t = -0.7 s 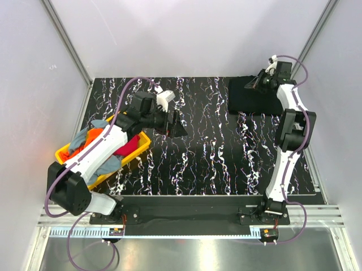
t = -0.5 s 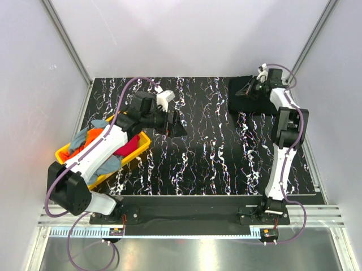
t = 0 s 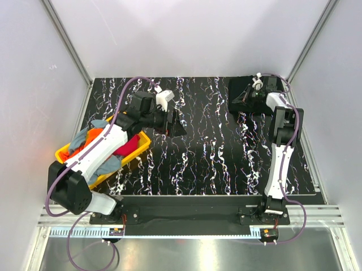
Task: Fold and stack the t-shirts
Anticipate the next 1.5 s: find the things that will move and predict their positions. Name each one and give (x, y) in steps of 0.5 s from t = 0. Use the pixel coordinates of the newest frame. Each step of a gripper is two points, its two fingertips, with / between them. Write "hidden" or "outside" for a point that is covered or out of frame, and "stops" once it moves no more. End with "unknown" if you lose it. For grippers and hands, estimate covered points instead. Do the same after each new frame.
robot's left gripper: (173, 128)/(186, 133) (169, 123)/(183, 129) (155, 111)/(171, 118) (153, 109)/(168, 116)
robot's right gripper: (233, 103)/(233, 103) (234, 91)/(239, 94) (230, 111)/(244, 116) (239, 112)/(254, 118)

